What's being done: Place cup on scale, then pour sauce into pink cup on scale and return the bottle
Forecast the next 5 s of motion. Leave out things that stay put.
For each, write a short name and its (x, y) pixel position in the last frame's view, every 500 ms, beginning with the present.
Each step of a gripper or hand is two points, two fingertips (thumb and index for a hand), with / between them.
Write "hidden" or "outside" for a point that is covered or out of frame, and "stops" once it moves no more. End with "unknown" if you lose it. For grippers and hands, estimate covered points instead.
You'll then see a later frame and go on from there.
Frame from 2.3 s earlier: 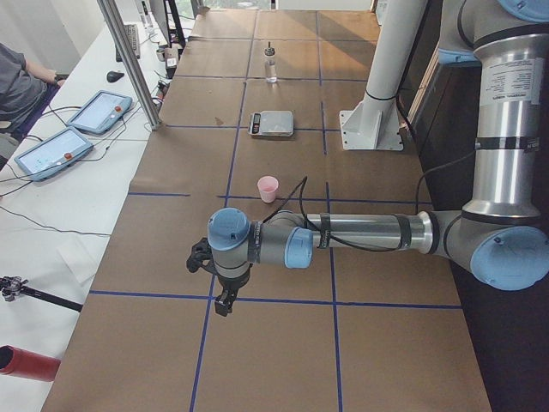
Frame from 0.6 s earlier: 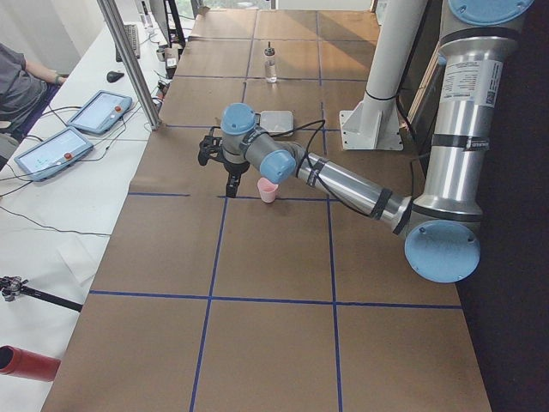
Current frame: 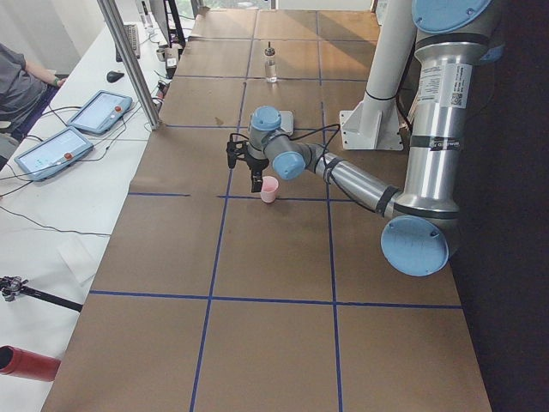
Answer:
pink cup: (268, 189) (268, 189) (268, 189) (268, 189) (260, 163) (251, 133) (260, 115) (268, 111) (272, 110) stops
person's hand: (62, 82)/(66, 82) (59, 86)/(63, 87) (58, 88)/(62, 89) (58, 88)/(62, 89) (44, 62)/(45, 60) (28, 32)/(25, 26) (20, 26)/(15, 21) (21, 26)/(16, 21) (21, 24)/(17, 19) (21, 21)/(17, 16) (21, 19)/(18, 13)
robot's left gripper: (255, 192)/(254, 172) (265, 203)/(263, 184) (271, 205)/(270, 187) (272, 199)/(271, 195) (263, 185)/(263, 185) (253, 141)/(253, 140) (269, 114)/(269, 113) (275, 112)/(274, 112) (278, 115)/(278, 115) (281, 116)/(276, 108) (275, 101)/(269, 86)

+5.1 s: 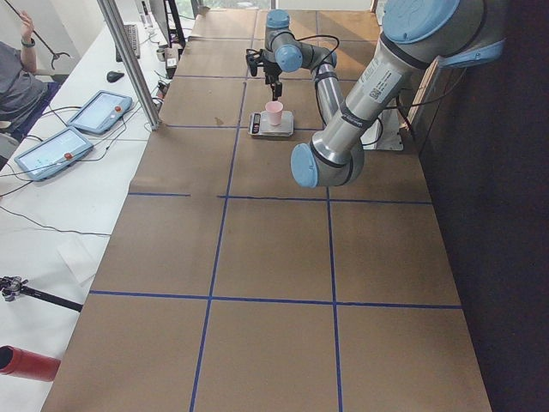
clear glass sauce bottle: hidden hidden hidden (270, 65) (270, 65) (270, 65) (270, 65) (270, 65) (267, 62) (263, 58) (254, 53)
person's hand: (21, 18)/(18, 12) (26, 19)/(24, 12) (30, 19)/(30, 13) (35, 20)/(36, 13) (34, 19)/(34, 12) (33, 18)/(31, 11) (32, 17)/(30, 10) (31, 17)/(28, 10) (20, 17)/(18, 10) (4, 19)/(2, 12) (13, 26)/(8, 19)
robot's left gripper: (270, 99)/(264, 84) (249, 108)/(246, 90) (229, 127)/(231, 109) (221, 146)/(227, 129) (216, 160)/(225, 143) (215, 161)/(224, 145) (215, 161)/(224, 144) (215, 160)/(223, 144) (215, 160)/(223, 144) (214, 172)/(225, 155) (194, 218)/(216, 203)
robot's right gripper: outside (280, 11)/(281, 5) (287, 32)/(289, 24) (286, 52)/(287, 42) (278, 63)/(279, 53) (274, 69)/(275, 59) (273, 71)/(274, 60) (272, 74)/(273, 63) (269, 73)/(269, 65) (262, 65)/(260, 56) (253, 62)/(250, 51)

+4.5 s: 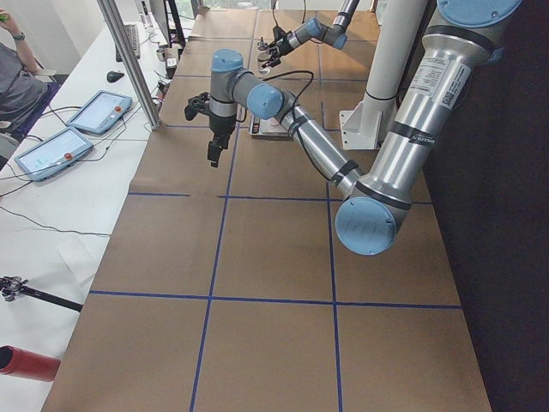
clear glass sauce bottle: (262, 58) (253, 52) (256, 58) (260, 65) (261, 66) (262, 67) (262, 67) (262, 68) (263, 73) (264, 70) (266, 66)
person's hand: (3, 19)/(1, 12) (14, 26)/(9, 20) (16, 32)/(15, 26) (16, 35)/(19, 30) (11, 31)/(11, 25) (5, 26)/(2, 19) stops
robot's left gripper: (214, 174)/(225, 158) (192, 224)/(215, 209) (196, 273)/(221, 256) (203, 279)/(227, 261) (204, 282)/(228, 263) (204, 287)/(228, 268) (204, 290)/(227, 271) (202, 288)/(226, 269) (201, 285)/(225, 266) (199, 281)/(224, 263) (197, 279)/(221, 260)
robot's right gripper: (261, 64)/(259, 55) (253, 62)/(249, 51) (256, 68)/(252, 54) (261, 72)/(257, 59) (260, 71)/(257, 60) (259, 65)/(257, 56) (258, 61)/(256, 53) (259, 66)/(257, 57) (260, 76)/(258, 64) (261, 80)/(260, 67) (265, 76)/(263, 63)

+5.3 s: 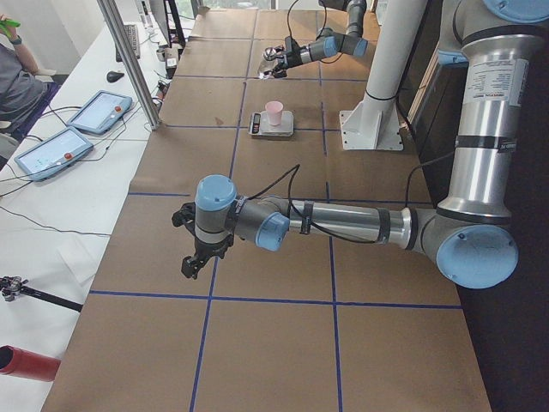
robot's left gripper: (195, 276)/(220, 258) (193, 270)/(219, 253) stops
robot's right gripper: (266, 74)/(265, 61) (259, 66)/(261, 57) (261, 68)/(265, 61) (264, 68)/(268, 61) (264, 72)/(269, 65) (265, 72)/(270, 65) (269, 72)/(275, 63) (288, 66)/(293, 53) (294, 43)/(295, 29) (284, 19)/(281, 9) (272, 0)/outside

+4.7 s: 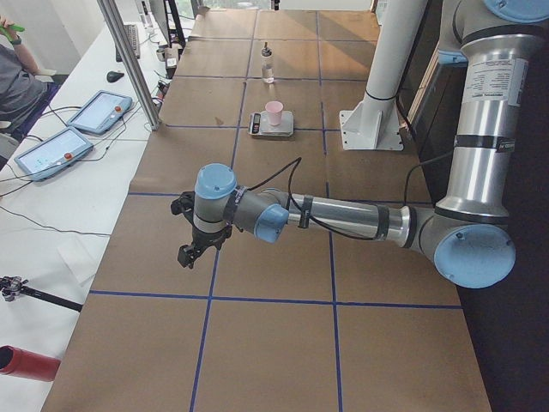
robot's left gripper: (191, 265)/(217, 249) (193, 269)/(219, 252) (195, 278)/(220, 259) (209, 295)/(231, 271) (230, 310)/(248, 283) (235, 310)/(251, 283) (237, 306)/(251, 277) (234, 304)/(248, 275) (232, 302)/(244, 273) (228, 299)/(240, 270) (228, 299)/(239, 270)
robot's right gripper: (279, 11)/(275, 2) (268, 0)/outside (266, 9)/(262, 2) (268, 12)/(266, 5) (269, 14)/(268, 7) (269, 15)/(269, 9) (269, 15)/(268, 9) (268, 14)/(267, 8) stops

